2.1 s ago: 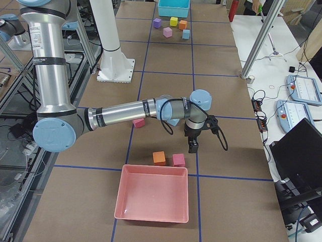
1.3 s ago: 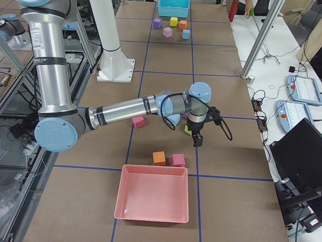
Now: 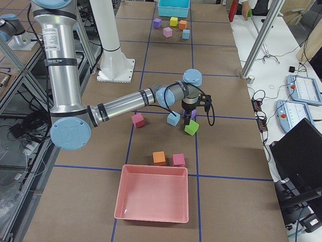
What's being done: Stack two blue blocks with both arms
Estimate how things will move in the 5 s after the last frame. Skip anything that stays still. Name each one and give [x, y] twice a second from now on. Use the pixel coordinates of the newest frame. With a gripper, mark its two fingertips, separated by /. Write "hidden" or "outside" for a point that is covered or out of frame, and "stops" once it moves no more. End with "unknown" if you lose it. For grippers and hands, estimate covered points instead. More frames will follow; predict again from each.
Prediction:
robot's right gripper: [188, 111]/[187, 124] [183, 108]/[181, 120] [180, 108]/[178, 120] [178, 110]/[176, 121] [176, 112]/[174, 123] [175, 112]/[173, 122] [176, 112]/[173, 123] [175, 113]/[172, 123] [174, 113]/[171, 123] [174, 113]/[171, 121] [174, 113]/[172, 120]

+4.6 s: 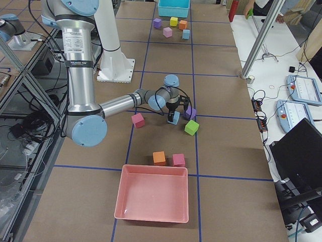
light blue block: [174, 118] [174, 113] [174, 109] [174, 96] [175, 79] [174, 71] [172, 67] [169, 67] [167, 67] stops
robot's left gripper: outside outside outside outside [186, 2]/[188, 7] [187, 11]/[189, 16] [191, 21]/[193, 26] [191, 24]/[193, 29] [190, 25]/[192, 30] [188, 28]/[189, 33] [187, 28]/[187, 33]
robot's right gripper: [174, 113]/[172, 121] [174, 112]/[172, 119] [174, 106]/[172, 113] [173, 93]/[173, 99] [175, 75]/[175, 81] [173, 67]/[173, 73] [171, 64]/[171, 69] [169, 64]/[168, 69] [167, 65]/[167, 70] stops

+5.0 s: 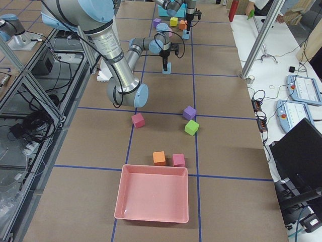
light blue block: [186, 34] [186, 34] [186, 34] [186, 34] [186, 34] [187, 34] [189, 34] [191, 34] [190, 41] [189, 48] [185, 53]
robot's left gripper: [187, 28]/[187, 33] [187, 29]/[186, 34] [187, 29]/[186, 34] [186, 29]/[186, 34] [185, 31]/[185, 36] [185, 33]/[185, 37] [185, 33]/[185, 36] [189, 34]/[190, 37] [191, 40]/[192, 43] [189, 49]/[190, 53] [184, 55]/[185, 59]
robot's right gripper: [166, 66]/[166, 71] [166, 67]/[165, 71] [166, 66]/[165, 71] [166, 67]/[166, 73] [166, 67]/[166, 73] [166, 65]/[166, 73] [169, 62]/[168, 70] [174, 66]/[173, 75] [182, 74]/[183, 84] [187, 86]/[190, 97] [188, 91]/[191, 103]

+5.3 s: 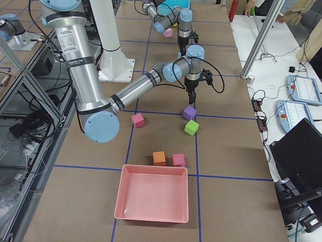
light blue block: [182, 56] [177, 58] [172, 60] [166, 62] stops
robot's left gripper: [181, 57]/[181, 60] [175, 58]/[175, 62] [171, 60]/[171, 64] [166, 62]/[166, 66] [165, 62]/[165, 66] [165, 62]/[165, 66] [165, 61]/[165, 66] [165, 59]/[165, 65] [168, 55]/[167, 62] [178, 43]/[177, 49] [191, 21]/[190, 26]
robot's right gripper: [188, 92]/[191, 103] [188, 92]/[191, 103] [188, 92]/[191, 103] [188, 92]/[191, 104] [188, 92]/[190, 104] [188, 92]/[190, 104] [188, 92]/[190, 104] [188, 92]/[190, 104] [188, 92]/[191, 104] [190, 92]/[193, 104] [200, 97]/[204, 110]

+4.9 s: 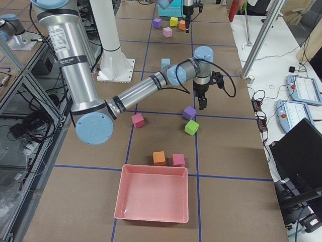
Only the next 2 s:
robot's left gripper: [188, 27]/[187, 32] [197, 2]/[196, 7] outside outside outside
robot's right gripper: [198, 97]/[202, 109] [205, 106]/[209, 120] [195, 133]/[198, 149] [188, 142]/[189, 159] [186, 142]/[187, 160]

